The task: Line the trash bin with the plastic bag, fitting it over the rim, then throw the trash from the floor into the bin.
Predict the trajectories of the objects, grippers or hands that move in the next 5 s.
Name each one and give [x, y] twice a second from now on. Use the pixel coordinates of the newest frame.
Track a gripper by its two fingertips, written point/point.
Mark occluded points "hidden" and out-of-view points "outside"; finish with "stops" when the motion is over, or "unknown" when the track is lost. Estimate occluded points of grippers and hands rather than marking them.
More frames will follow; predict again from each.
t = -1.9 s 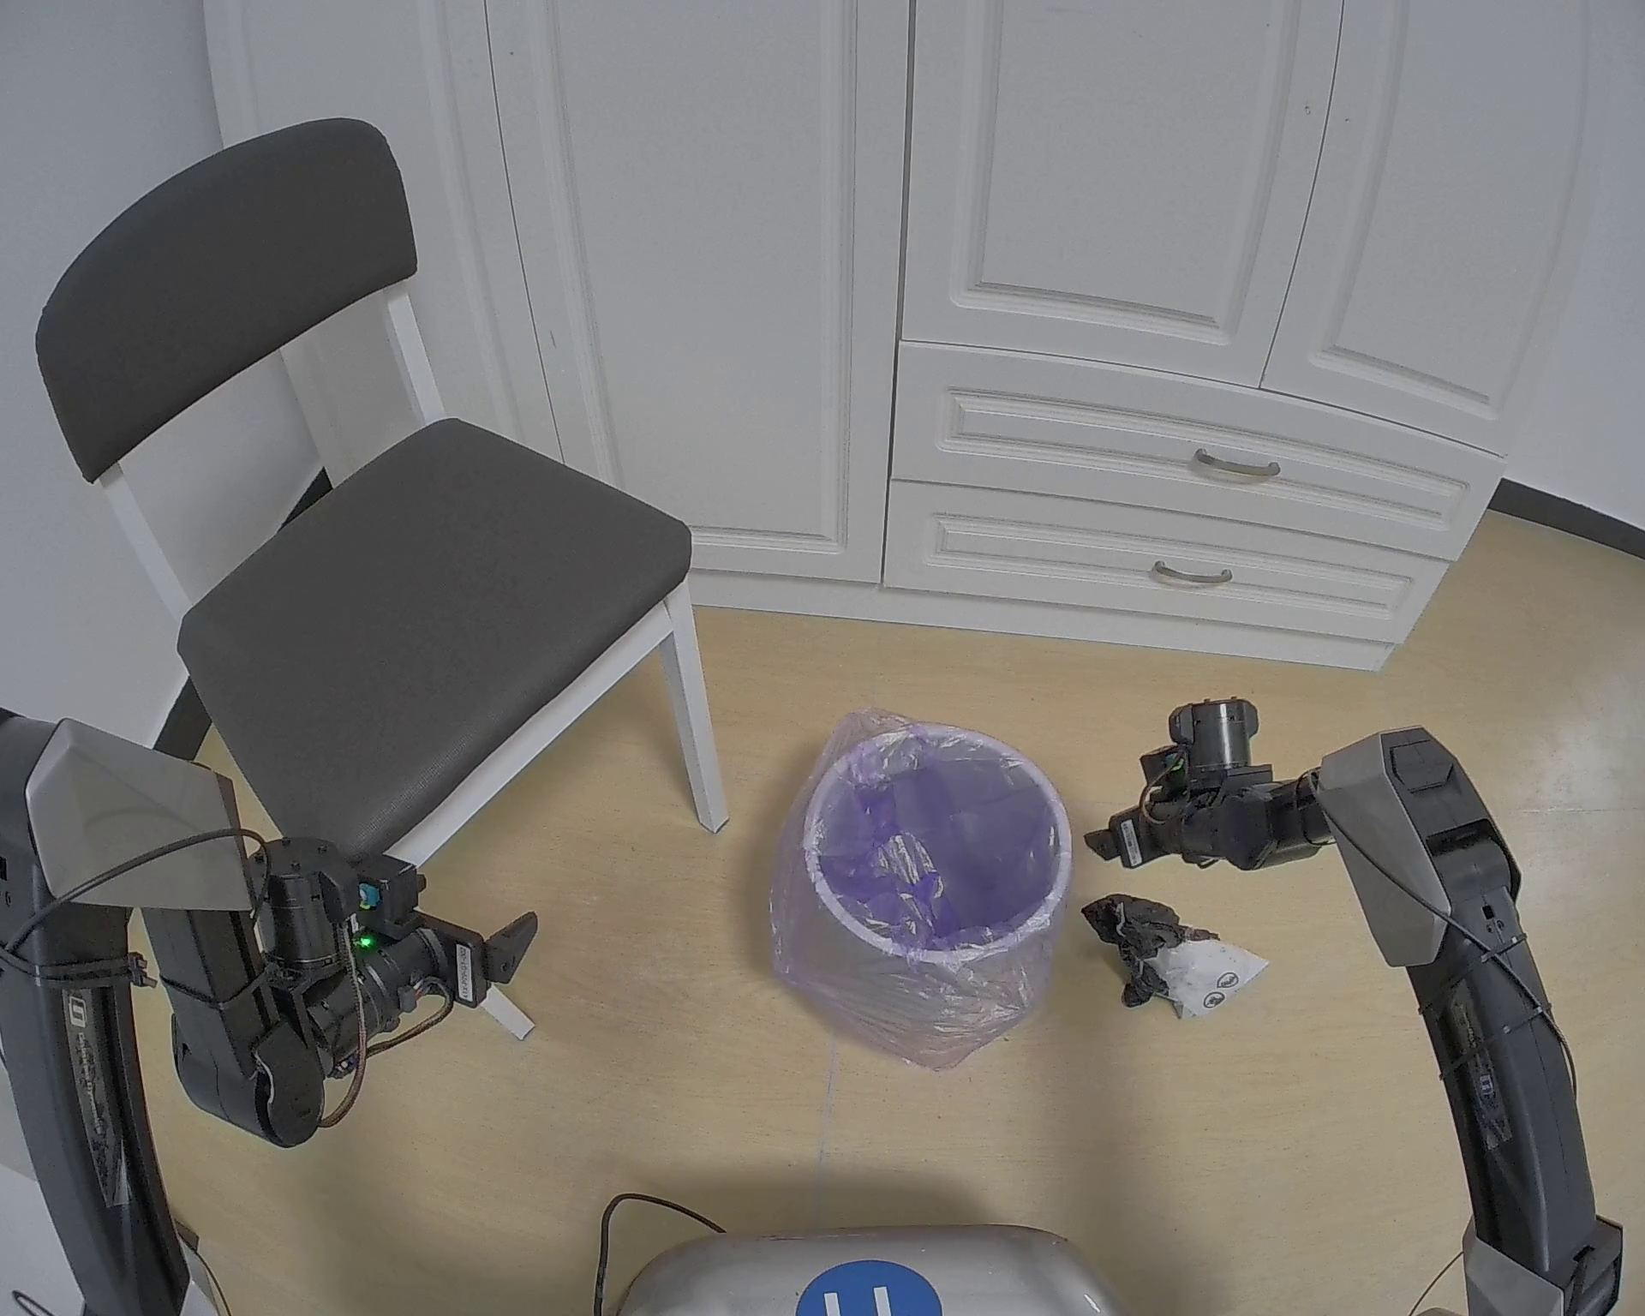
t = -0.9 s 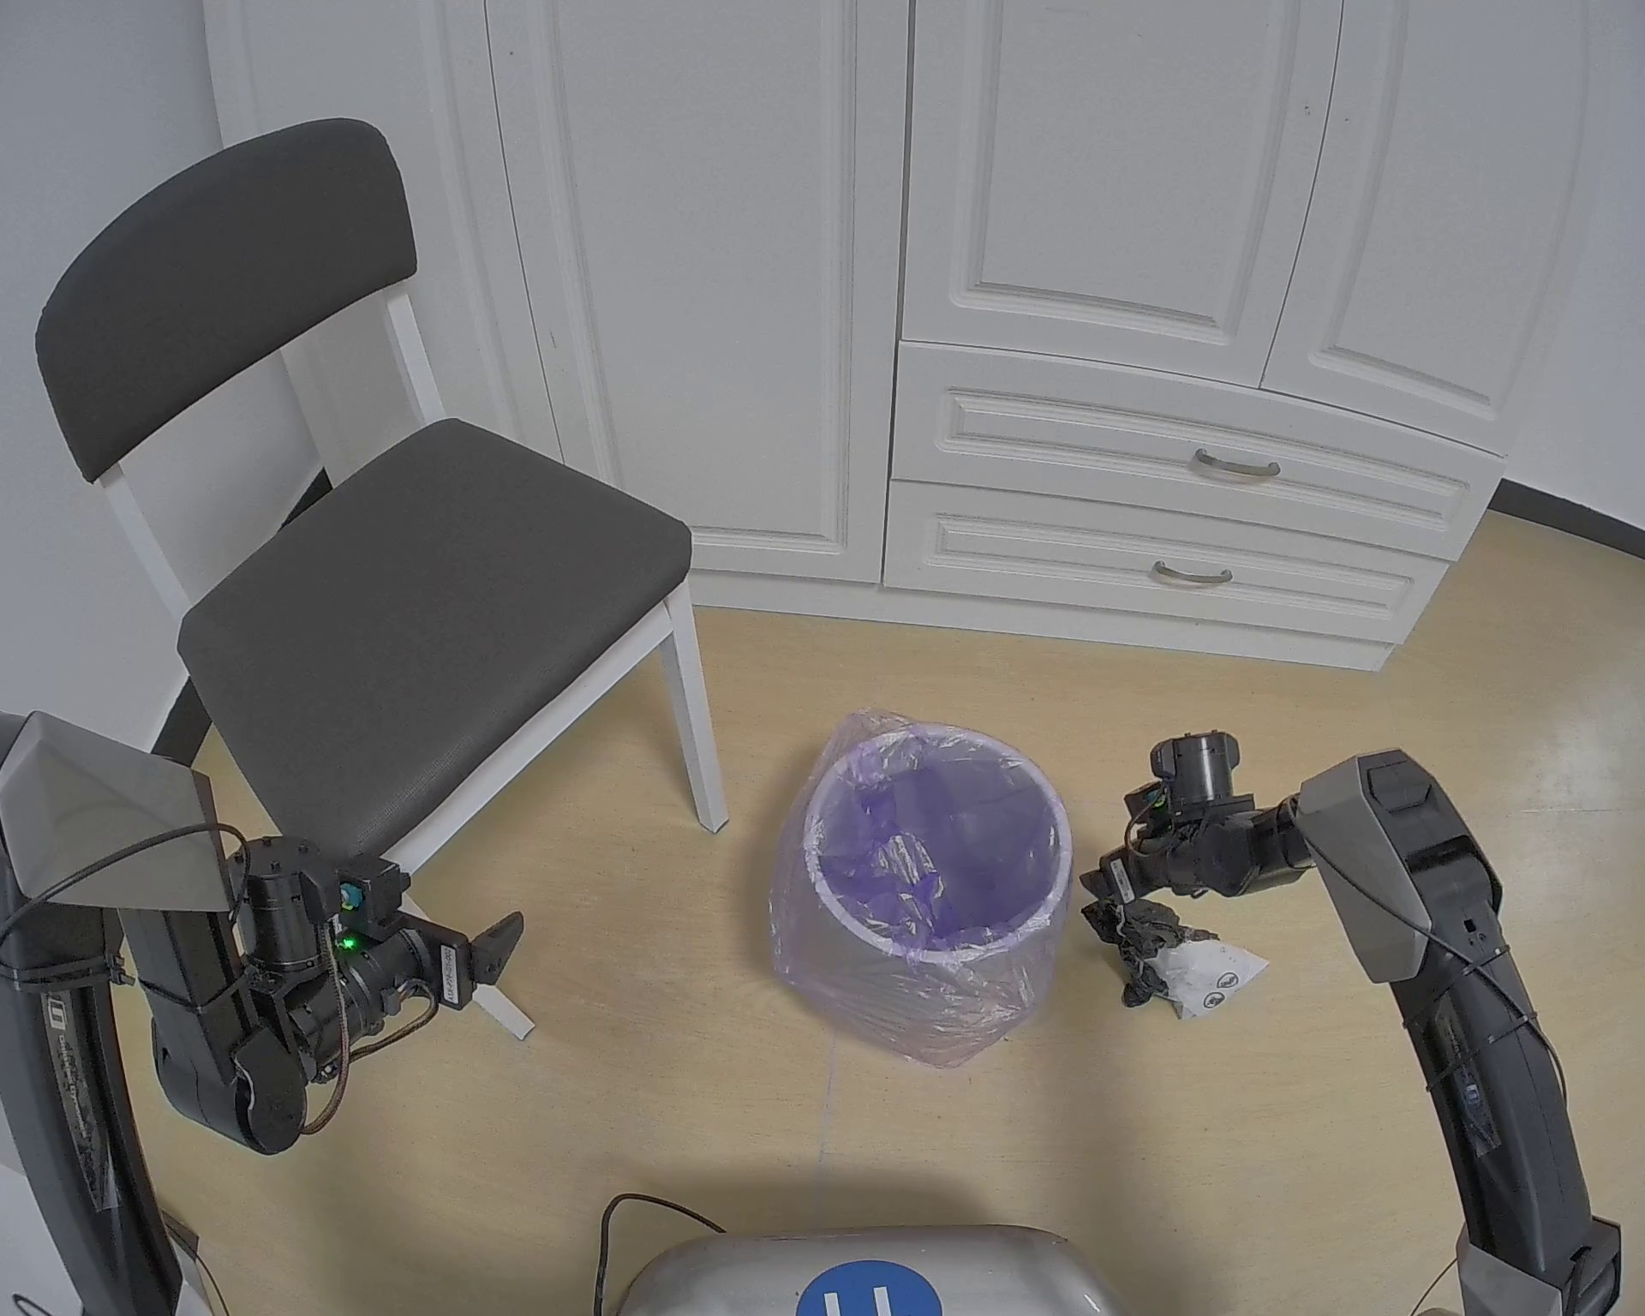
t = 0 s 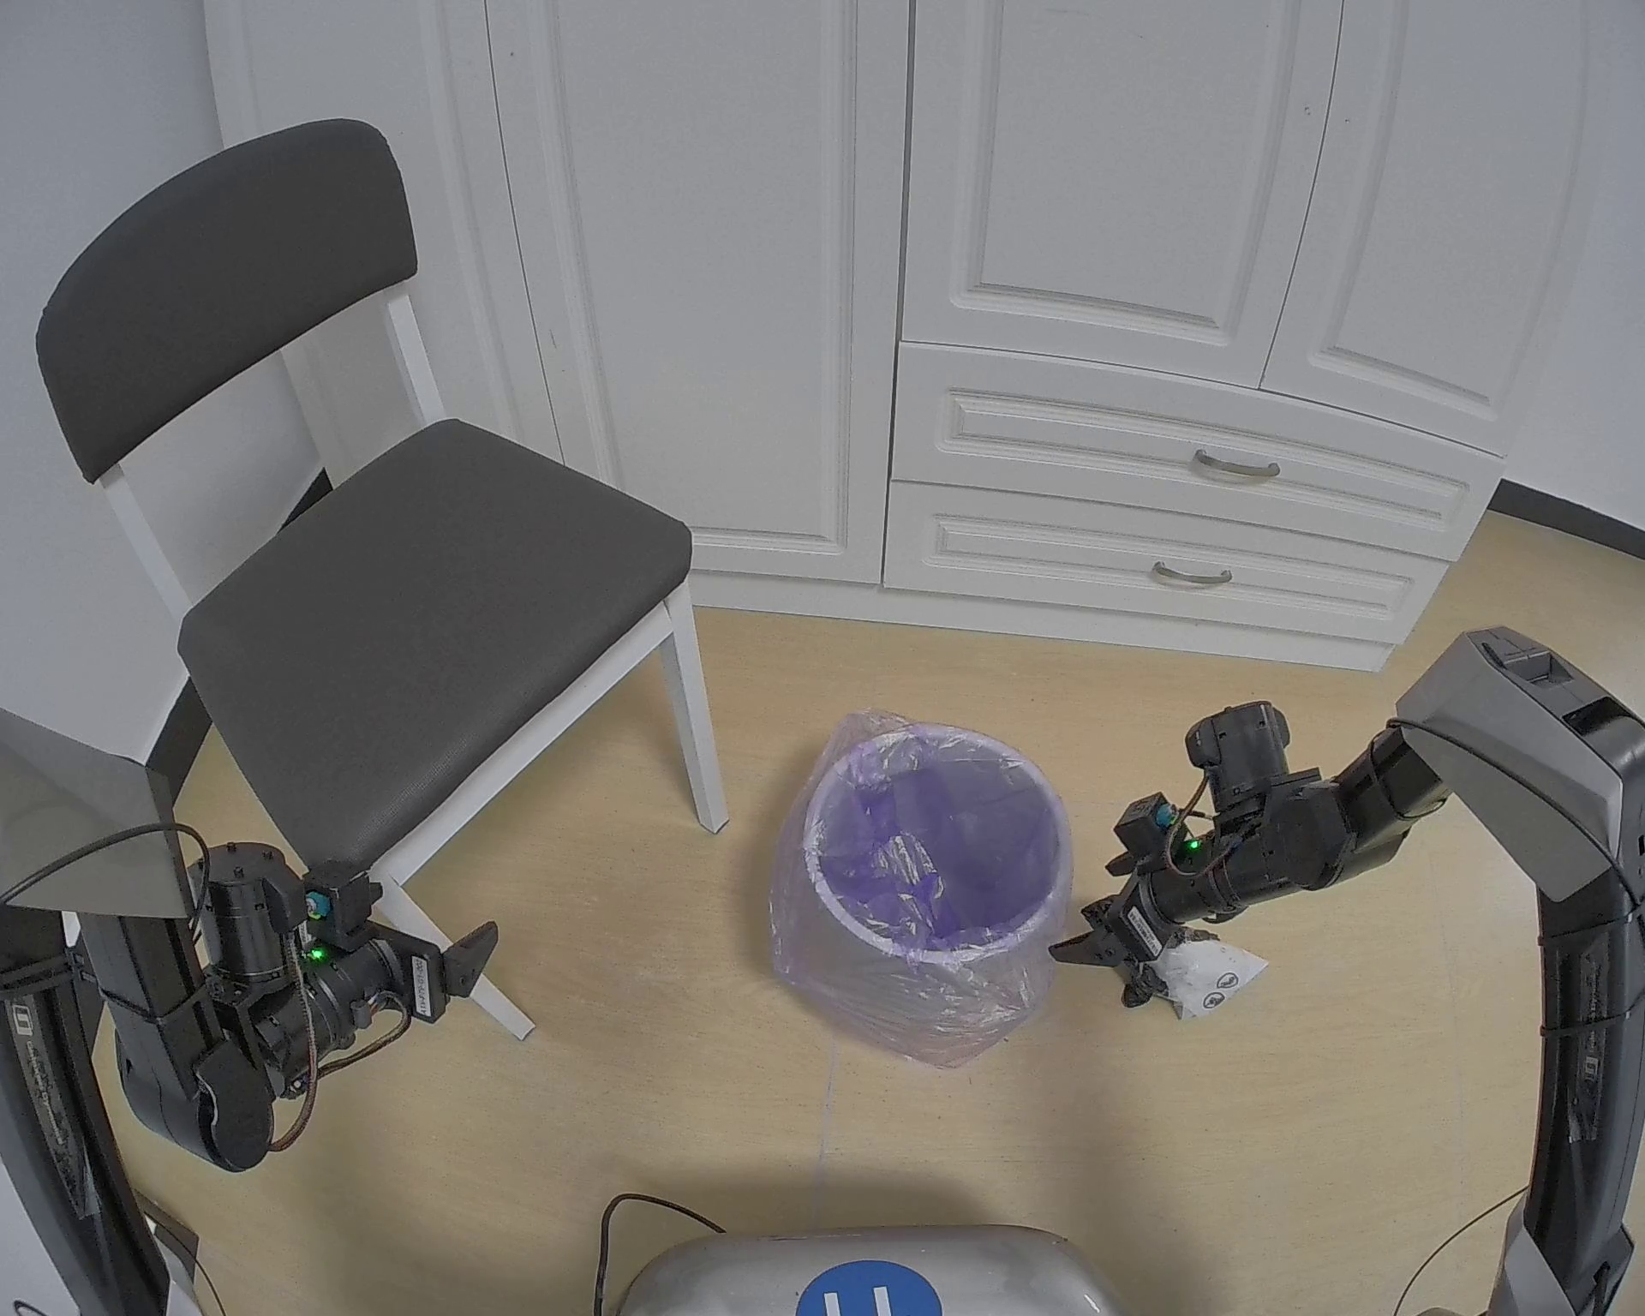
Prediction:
robot's left gripper: [377, 891]/[487, 926] [373, 887]/[484, 922] [360, 875]/[472, 910] [355, 879]/[468, 915] [348, 879]/[461, 913] [344, 878]/[458, 912] [346, 883]/[462, 916] [423, 904]/[549, 940] [529, 853]/[652, 879] [633, 782]/[742, 800] [683, 792]/[779, 810]
robot's right gripper: [1059, 951]/[1112, 872] [1024, 964]/[1085, 892] [1016, 908]/[1083, 846] [1044, 955]/[1108, 900] [1060, 897]/[1130, 847] [1054, 902]/[1125, 854] [1037, 941]/[1106, 894] [1080, 929]/[1153, 885] [1118, 900]/[1204, 866] [1132, 857]/[1222, 824] [1140, 844]/[1230, 814]

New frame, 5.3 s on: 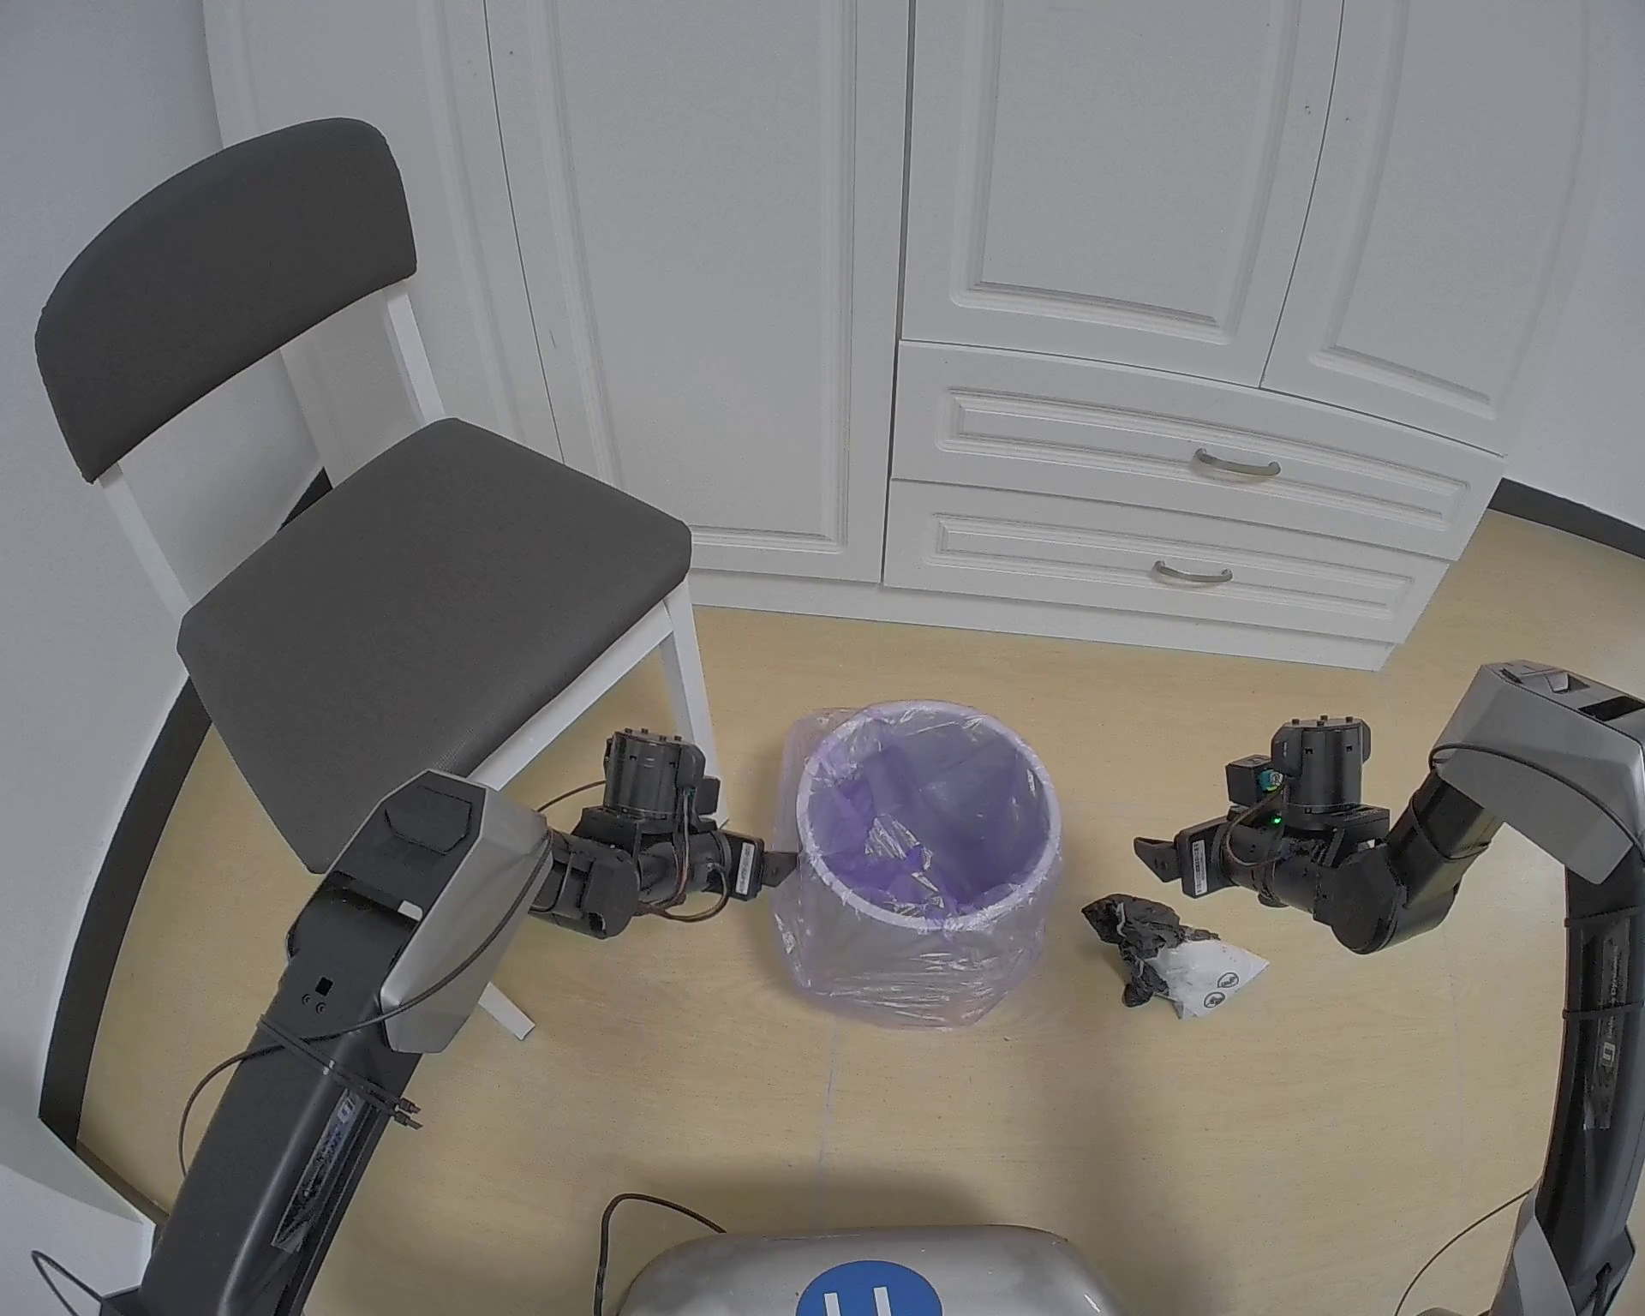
robot's left gripper: [700, 834]/[790, 857] [665, 918]/[750, 947] [661, 899]/[746, 929] [677, 864]/[765, 896] [708, 814]/[796, 844] [689, 806]/[781, 827] [708, 871]/[795, 900] [712, 835]/[799, 868] [669, 887]/[763, 927] [599, 913]/[713, 968] [423, 805]/[572, 867]
robot's right gripper: [1143, 843]/[1233, 813] [1139, 855]/[1230, 823] [1137, 859]/[1228, 827] [1143, 852]/[1234, 819] [1149, 842]/[1240, 810] [1148, 855]/[1239, 822] [1157, 851]/[1248, 819] [1164, 850]/[1254, 818] [1187, 887]/[1279, 849] [1244, 933]/[1340, 896] [1390, 879]/[1492, 823]

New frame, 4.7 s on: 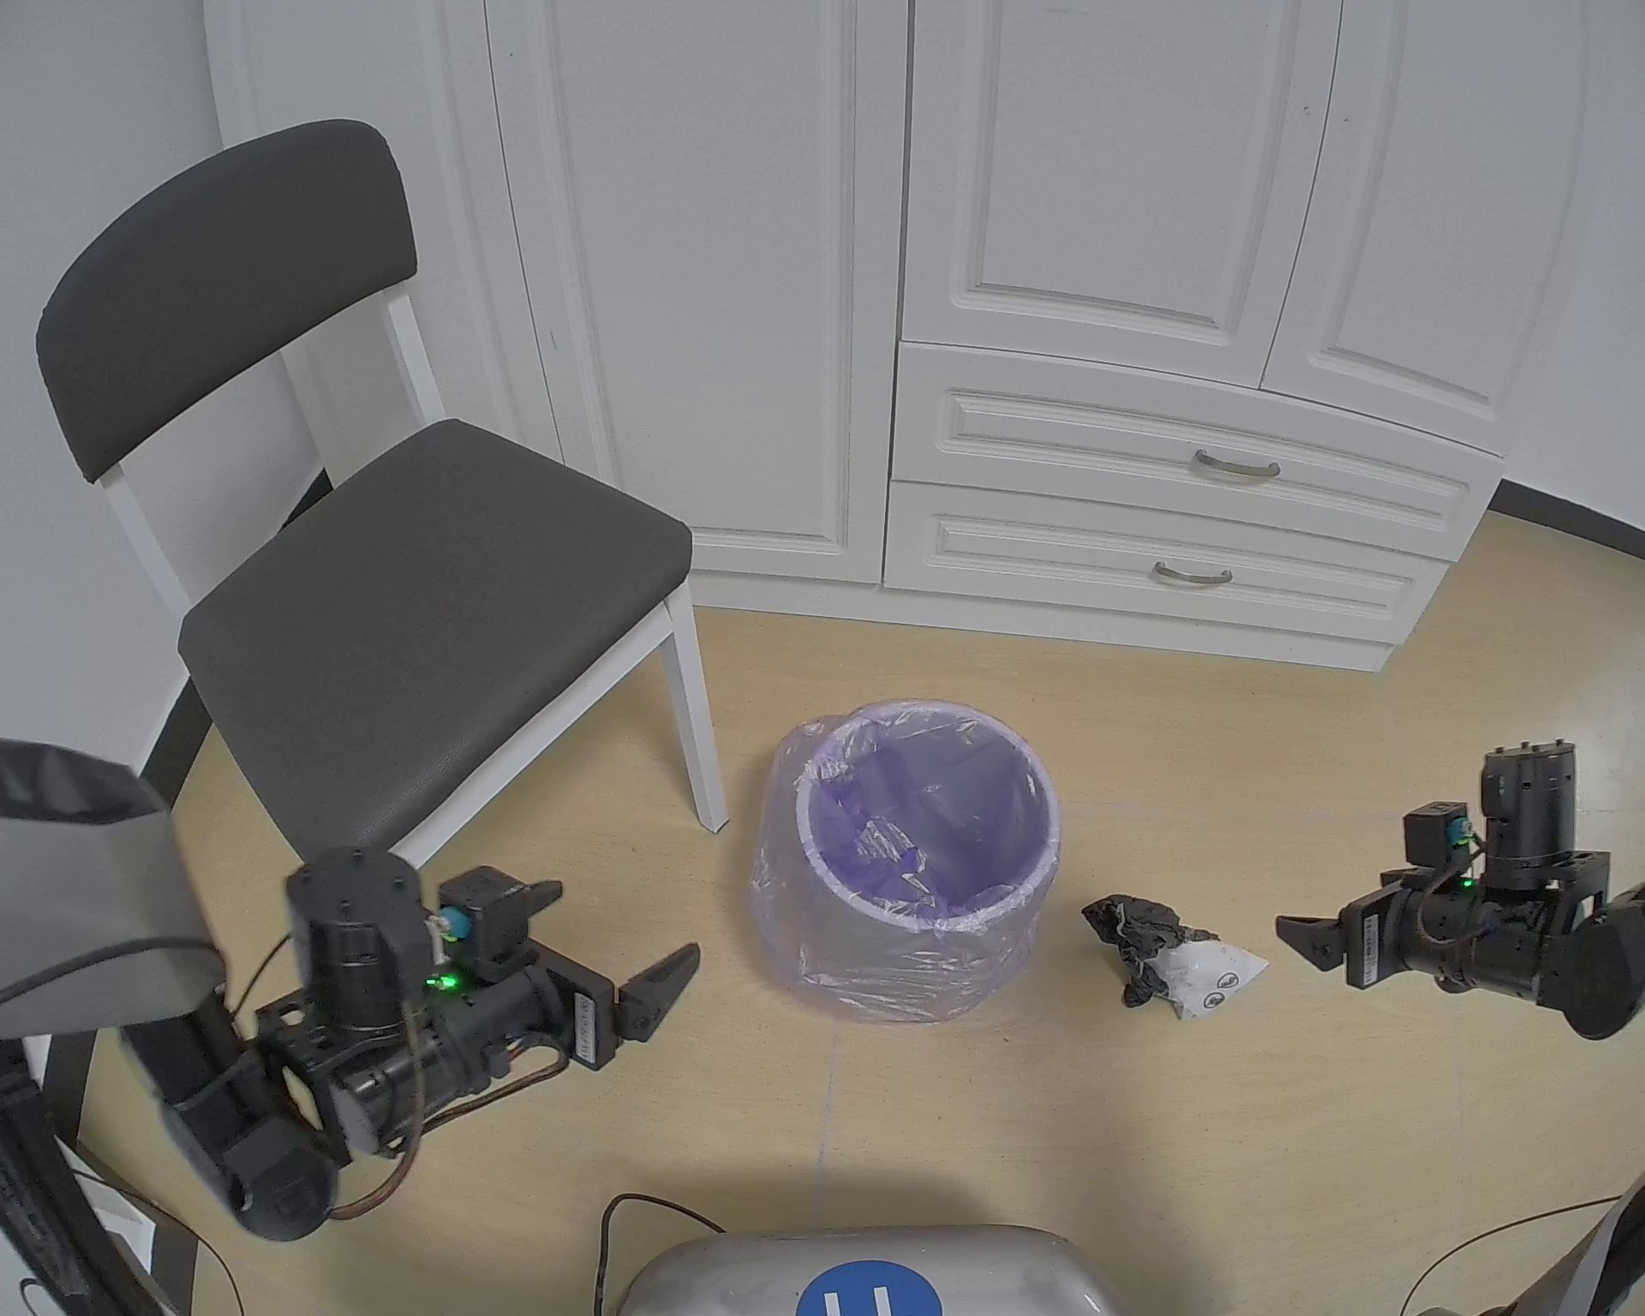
robot's left gripper: [555, 888]/[687, 947] [311, 762]/[467, 824] [241, 730]/[400, 785] [236, 784]/[389, 847] [149, 715]/[289, 763] [141, 712]/[279, 760] [139, 708]/[277, 755] [159, 743]/[292, 777] [171, 799]/[289, 784] [166, 827]/[282, 808] [169, 830]/[286, 815]
robot's right gripper: [1287, 922]/[1386, 880] [1460, 861]/[1565, 783] [1492, 856]/[1591, 798] [1337, 819]/[1440, 831] [1240, 897]/[1342, 907] [1226, 874]/[1325, 873] [1196, 843]/[1289, 831] [1156, 899]/[1246, 901] [1159, 919]/[1244, 906] [1127, 955]/[1207, 952] [1114, 960]/[1194, 958]

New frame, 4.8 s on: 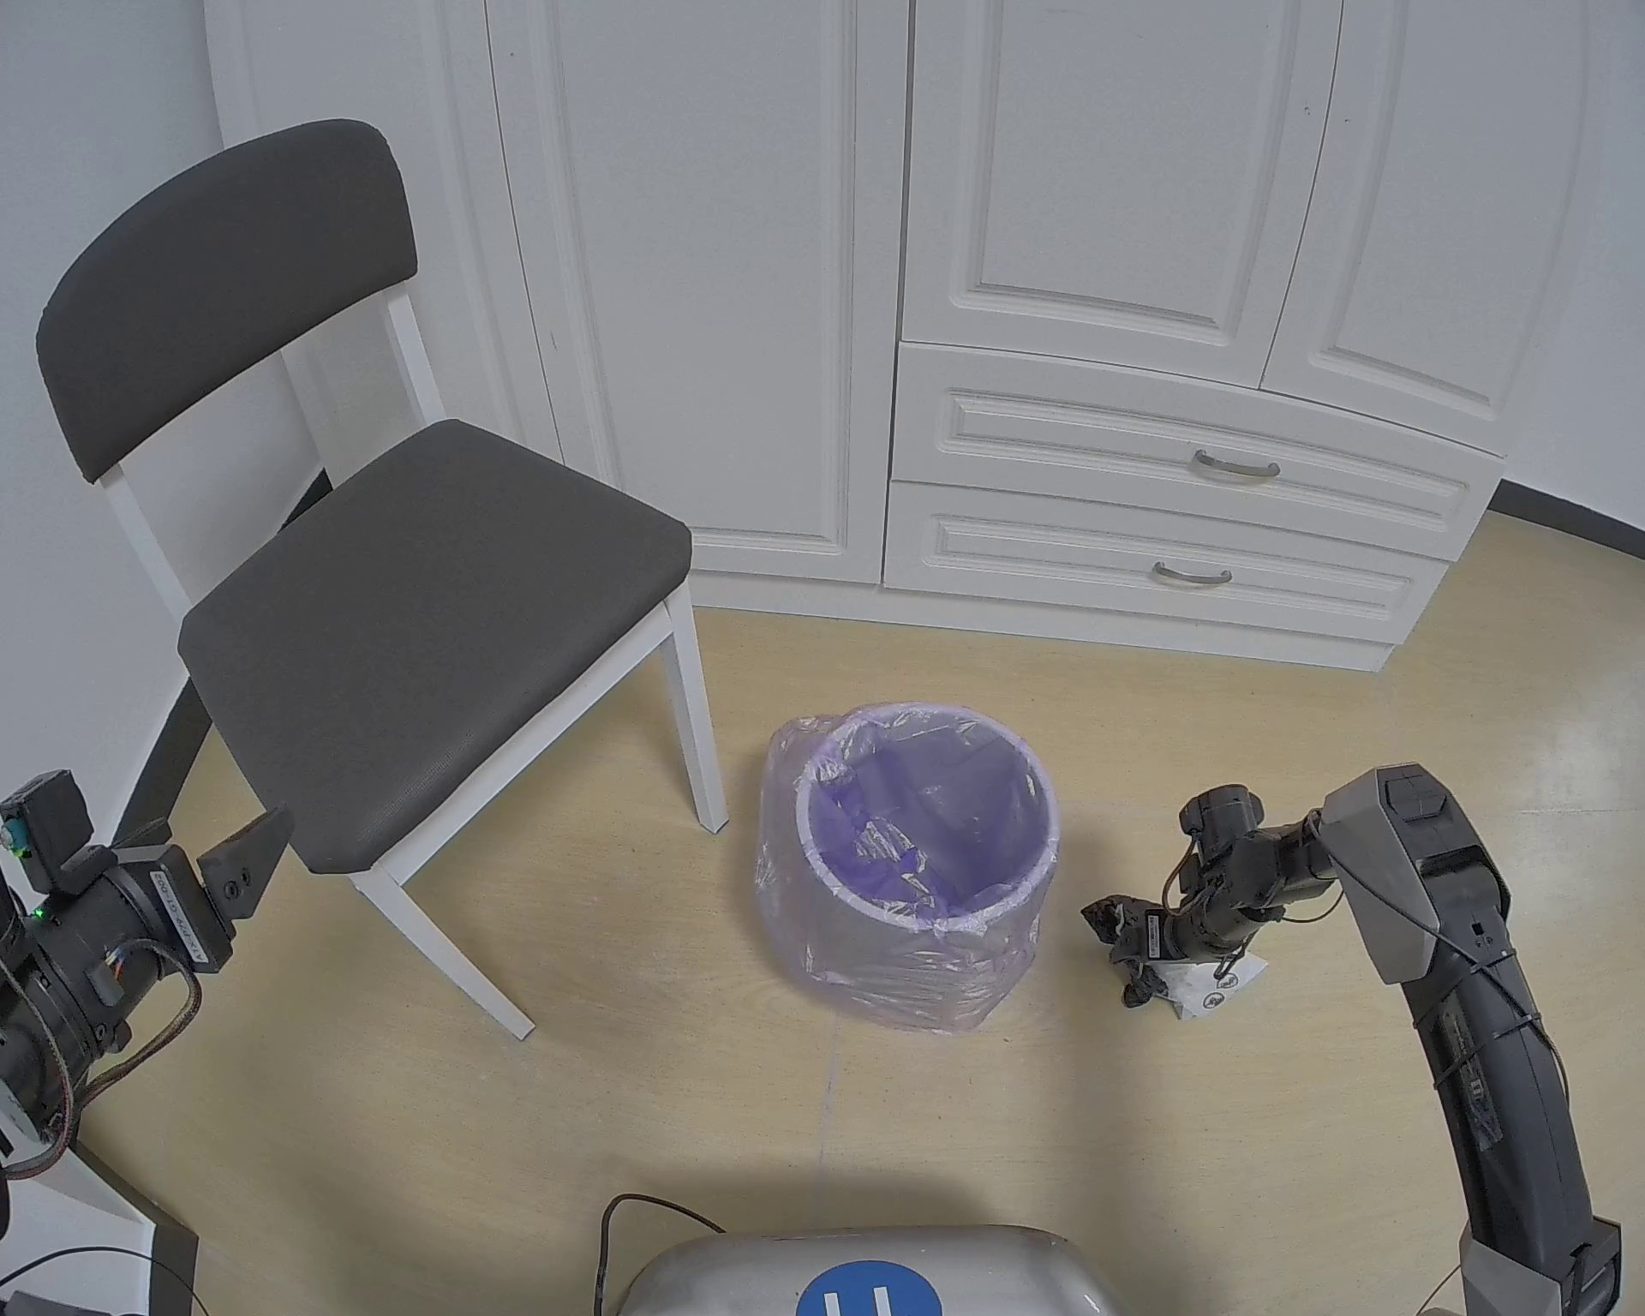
crumpled black and white trash: [1169, 956] [1168, 957] [1166, 958] [1164, 959] [1133, 946] [1107, 887] [1120, 806] [1102, 748] [1059, 688] [937, 649] [892, 714]
robot's left gripper: [166, 828]/[281, 811] [169, 824]/[285, 808] [165, 801]/[280, 781] [167, 805]/[283, 786] [172, 813]/[287, 794] [171, 833]/[287, 818] [161, 845]/[284, 856] [171, 840]/[304, 880] [188, 700]/[326, 728] [179, 686]/[315, 697] [166, 672]/[303, 686]
robot's right gripper: [1119, 959]/[1199, 957] [1107, 964]/[1187, 961] [1100, 964]/[1174, 963] [1132, 964]/[1136, 963] [1134, 933]/[1138, 933] [1150, 885]/[1155, 885] [1180, 777]/[1185, 777] [1214, 667]/[1218, 667] [1102, 633]/[1108, 632] [955, 606]/[962, 605] [907, 664]/[912, 664]

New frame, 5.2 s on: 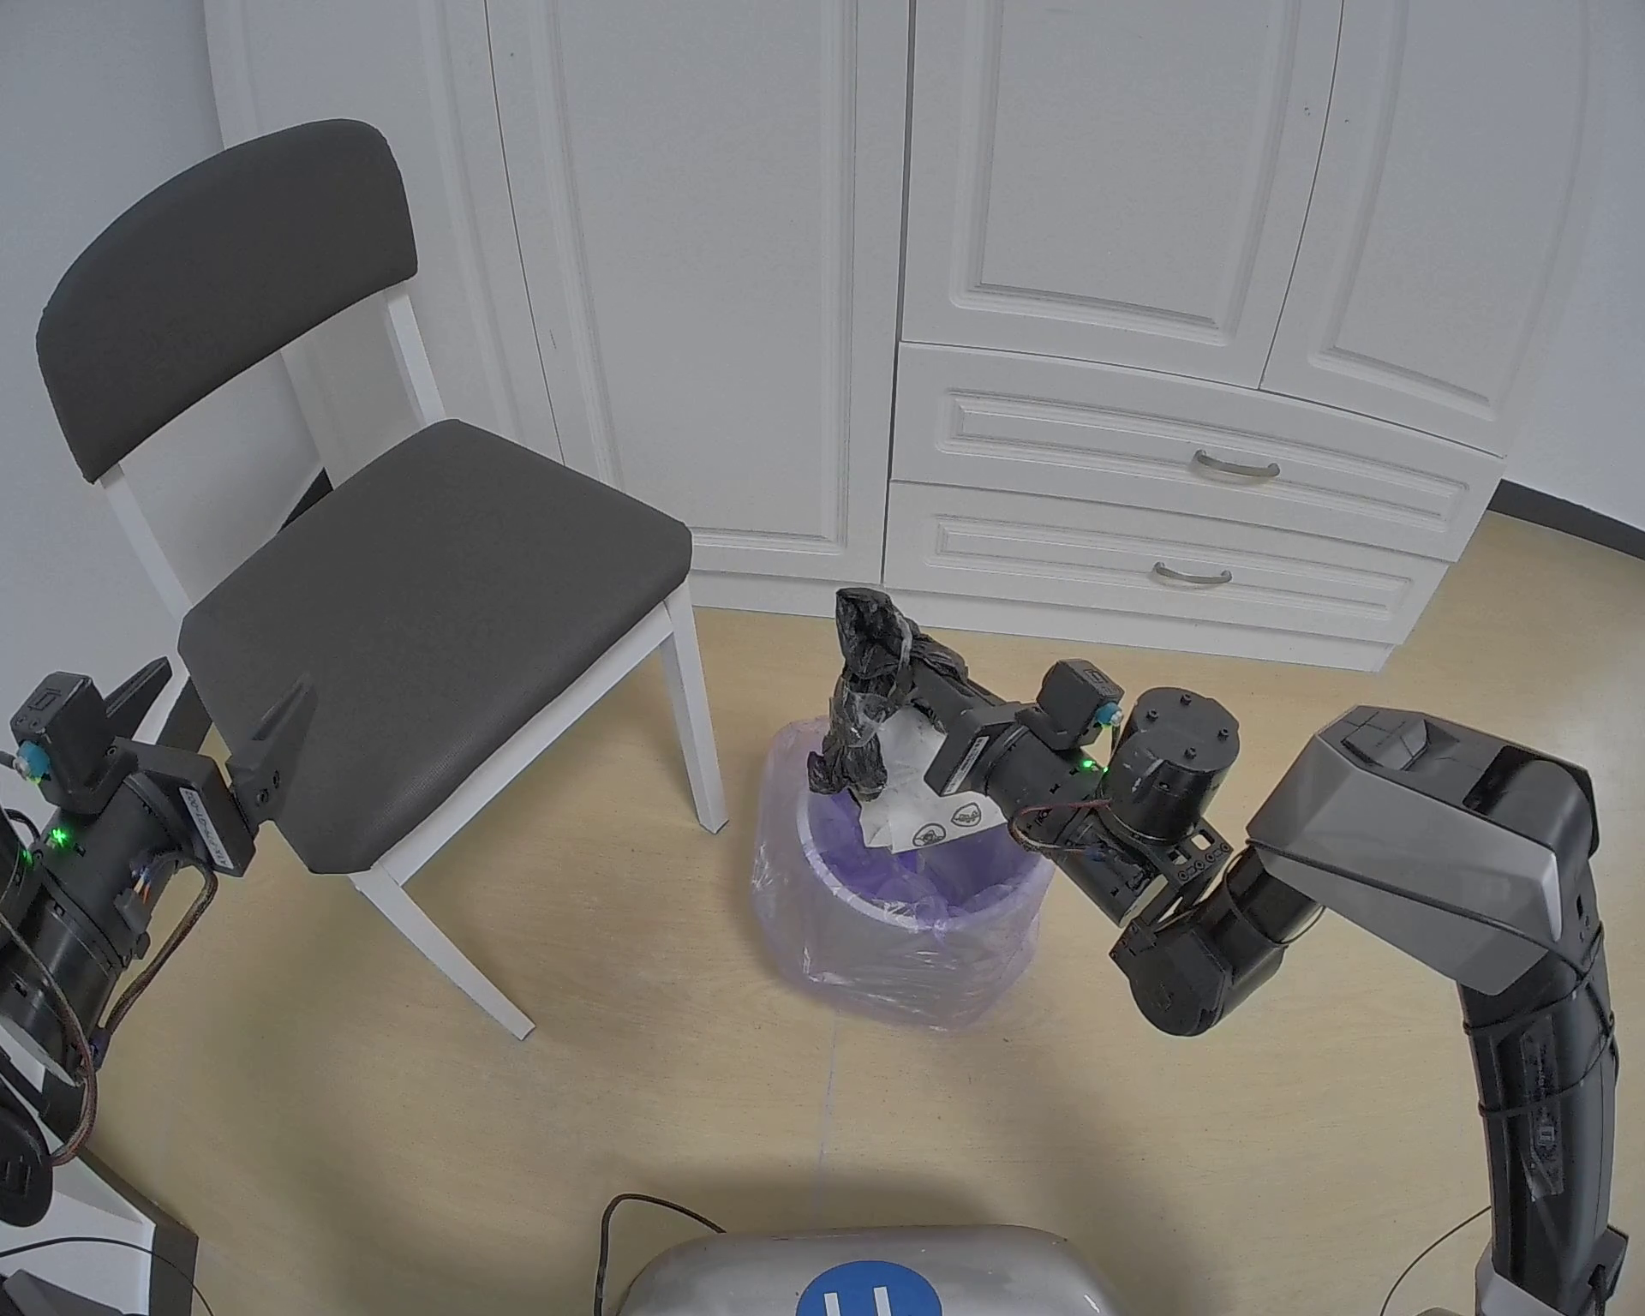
crumpled black and white trash: [897, 727] [920, 761] [918, 817] [926, 811] [929, 810] [929, 816] stops
robot's left gripper: [166, 669]/[303, 683] [180, 672]/[320, 691] [182, 671]/[322, 691] [189, 673]/[330, 696] [193, 677]/[335, 701] [196, 677]/[338, 702] [209, 685]/[353, 713] stops
robot's right gripper: [918, 664]/[923, 664] [934, 717]/[939, 717] [936, 775]/[940, 775] [895, 758]/[900, 758] [952, 803]/[956, 802] [929, 772]/[933, 772] [924, 745]/[928, 745] [943, 810]/[947, 809] [949, 790]/[954, 789] [949, 793]/[954, 793] [910, 803]/[993, 792]

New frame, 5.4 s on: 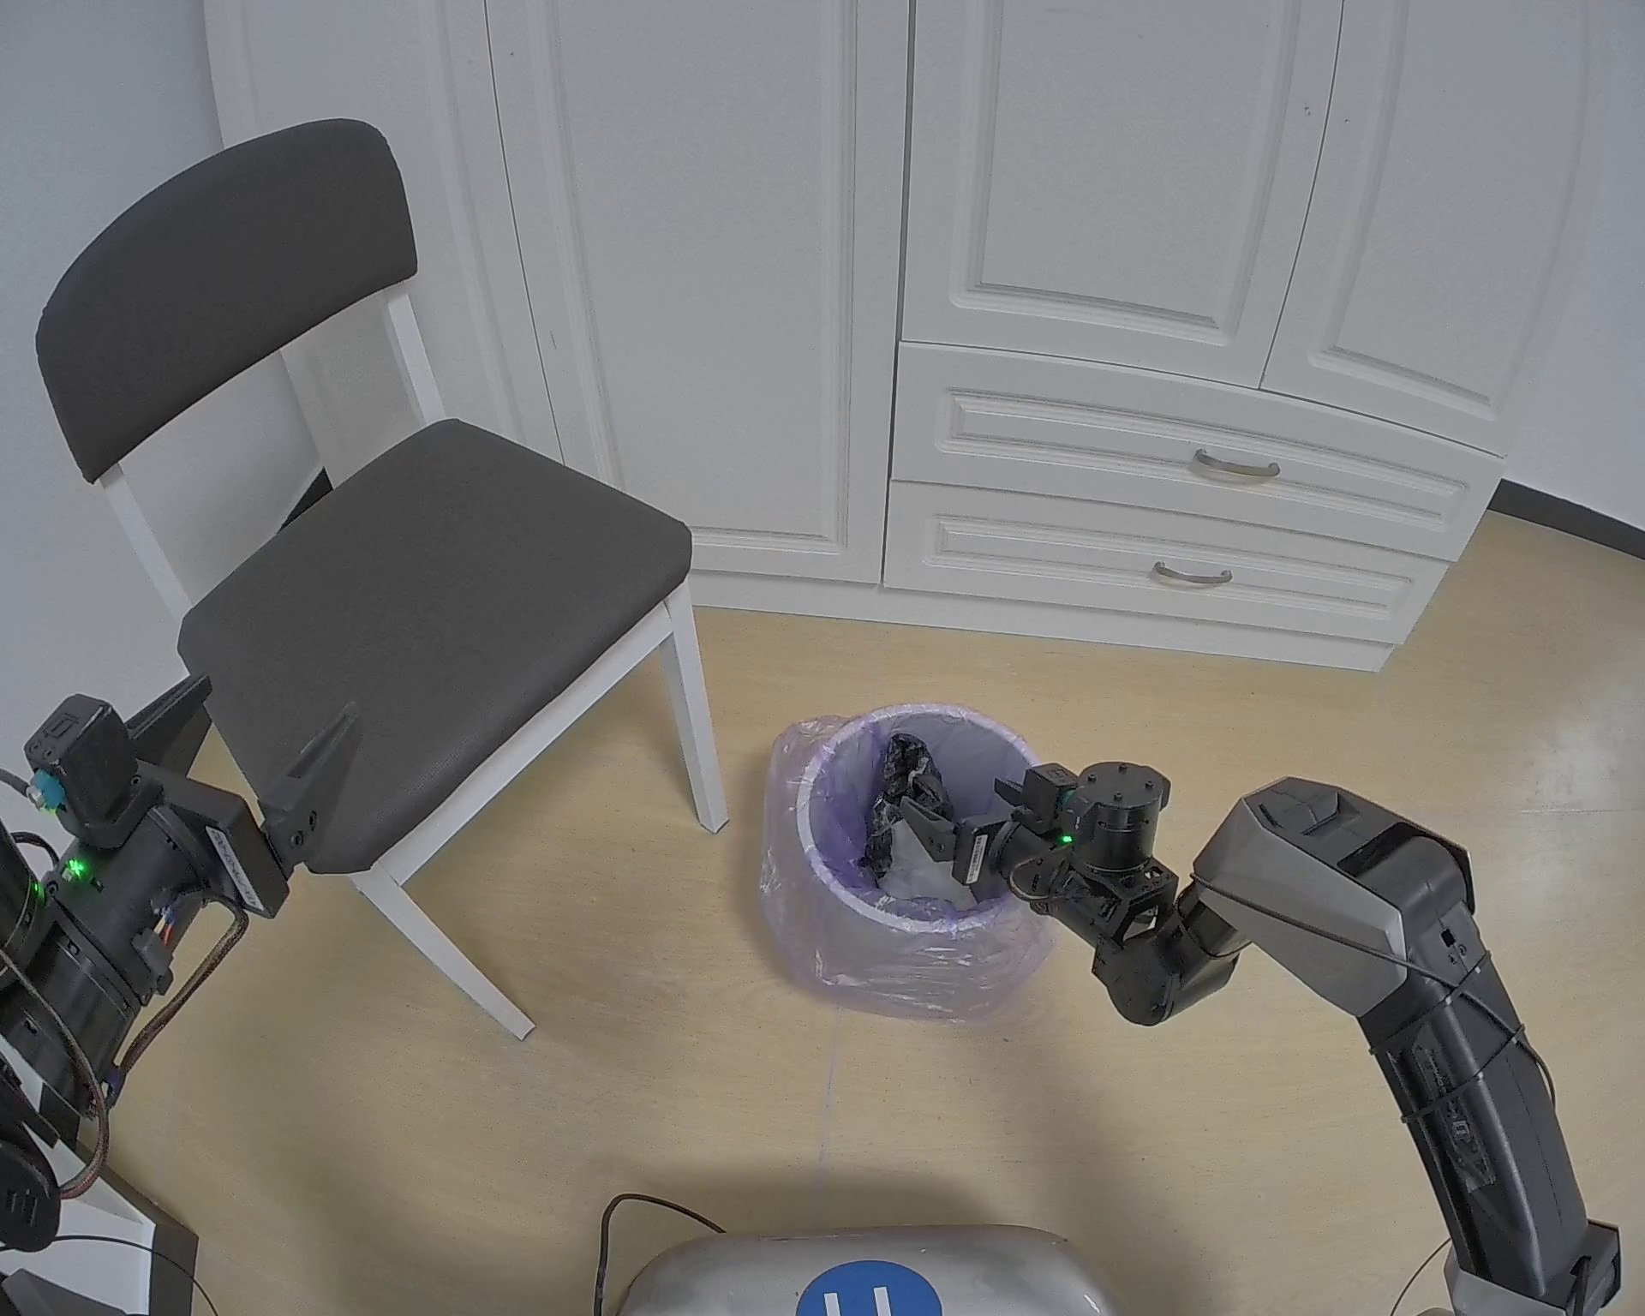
robot's left gripper: [206, 683]/[350, 712] [219, 692]/[364, 725] [230, 740]/[375, 785] [207, 698]/[352, 732] [73, 646]/[203, 641] [44, 648]/[171, 640] outside/[100, 710] outside outside outside/[9, 1050] [33, 1085]/[141, 1124]
robot's right gripper: [910, 803]/[998, 784] [962, 801]/[1058, 764] [1177, 753]/[1272, 713] [1327, 752]/[1420, 743] [1431, 734]/[1516, 746] [1512, 635]/[1589, 656] outside outside outside outside [1564, 1087]/[1643, 1041]

